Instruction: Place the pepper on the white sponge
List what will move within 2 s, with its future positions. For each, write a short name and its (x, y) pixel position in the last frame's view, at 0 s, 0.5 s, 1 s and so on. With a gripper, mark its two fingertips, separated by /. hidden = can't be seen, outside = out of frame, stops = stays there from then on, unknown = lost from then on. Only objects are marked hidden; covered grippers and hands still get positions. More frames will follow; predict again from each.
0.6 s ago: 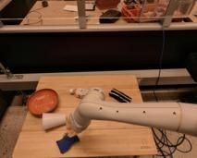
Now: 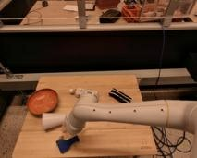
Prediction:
robot's right gripper: (65, 135)/(64, 134) (64, 138)/(62, 134) (63, 140)/(61, 135) (65, 142)/(61, 134) (66, 146)/(60, 130)

